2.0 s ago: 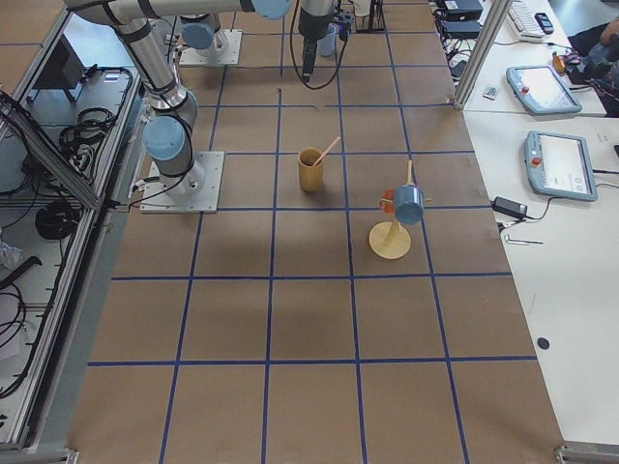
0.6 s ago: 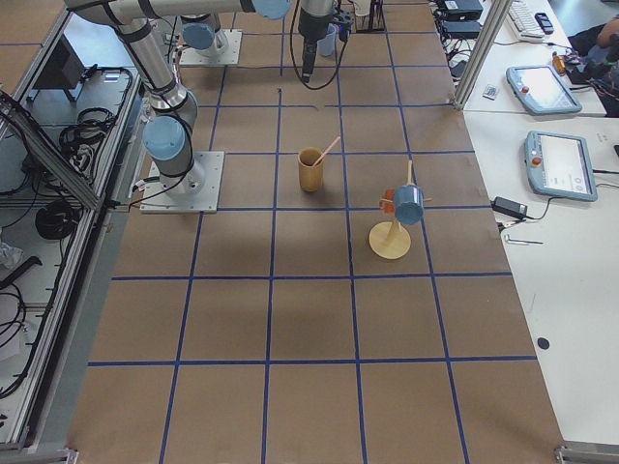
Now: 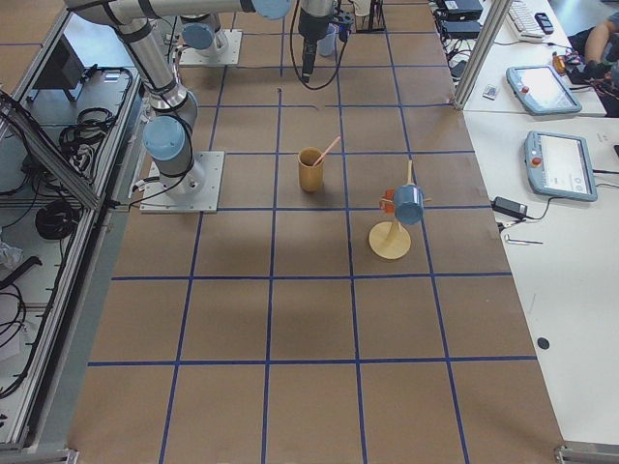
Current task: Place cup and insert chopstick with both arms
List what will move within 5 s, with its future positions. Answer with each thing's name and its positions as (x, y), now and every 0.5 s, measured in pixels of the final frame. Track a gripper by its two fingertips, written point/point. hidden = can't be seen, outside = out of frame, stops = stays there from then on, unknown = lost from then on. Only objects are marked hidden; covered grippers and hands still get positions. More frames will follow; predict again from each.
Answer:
light blue cup: (327, 41) (327, 41) (327, 41) (327, 41) (327, 41) hidden hidden hidden (347, 66) (353, 78) (358, 92)
left gripper: (306, 82)/(307, 75) (306, 82)/(307, 75) (306, 82)/(307, 76) (306, 83)/(307, 76) (307, 83)/(308, 76) (315, 98)/(316, 91) (323, 127)/(324, 119) (329, 146)/(328, 139) stops
right gripper: outside outside outside outside (326, 33)/(326, 27) (327, 34)/(327, 29) (330, 36)/(330, 31) (335, 42)/(335, 37) (344, 54)/(344, 50) (352, 69)/(352, 65) (356, 82)/(356, 76)

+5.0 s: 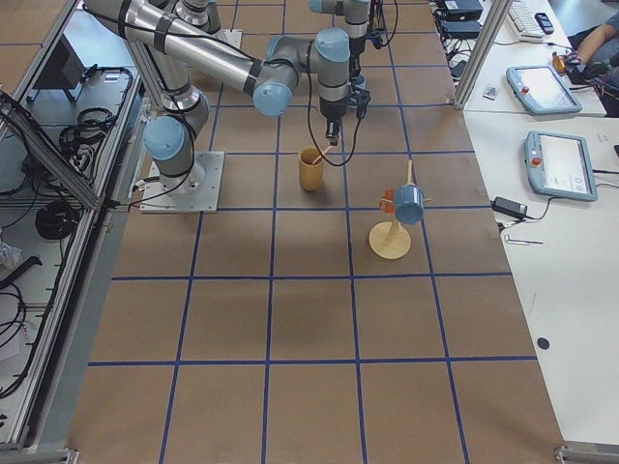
pink chopstick: (321, 156) (321, 154) (323, 142) (340, 119) (358, 97) (362, 78) (366, 68) (368, 71) (365, 84) stops
left gripper: (333, 145)/(332, 142) (336, 141)/(335, 138) (337, 130)/(336, 128) (353, 107)/(353, 104) (370, 83)/(369, 80) (374, 61)/(373, 59) (378, 48)/(377, 46) (379, 47)/(376, 44) (373, 53)/(367, 47) (369, 64)/(365, 56) (367, 77)/(366, 69)
right gripper: (356, 82)/(356, 76) (366, 74)/(365, 67) outside outside outside outside outside outside outside outside outside

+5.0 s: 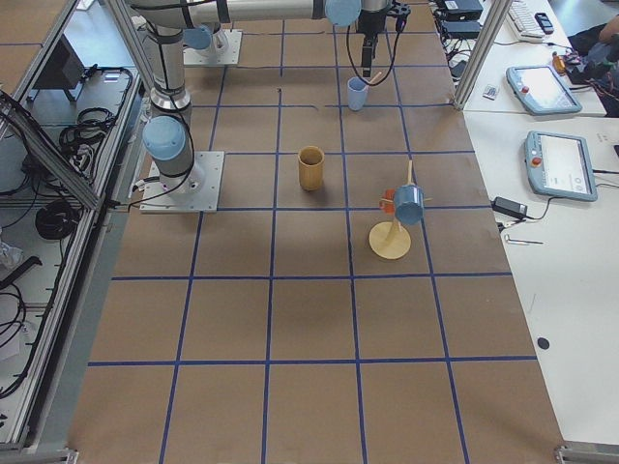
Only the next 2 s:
left gripper: (367, 77)/(366, 69) (358, 89)/(360, 80) (348, 97)/(353, 88) (338, 96)/(342, 87) (331, 95)/(335, 86)

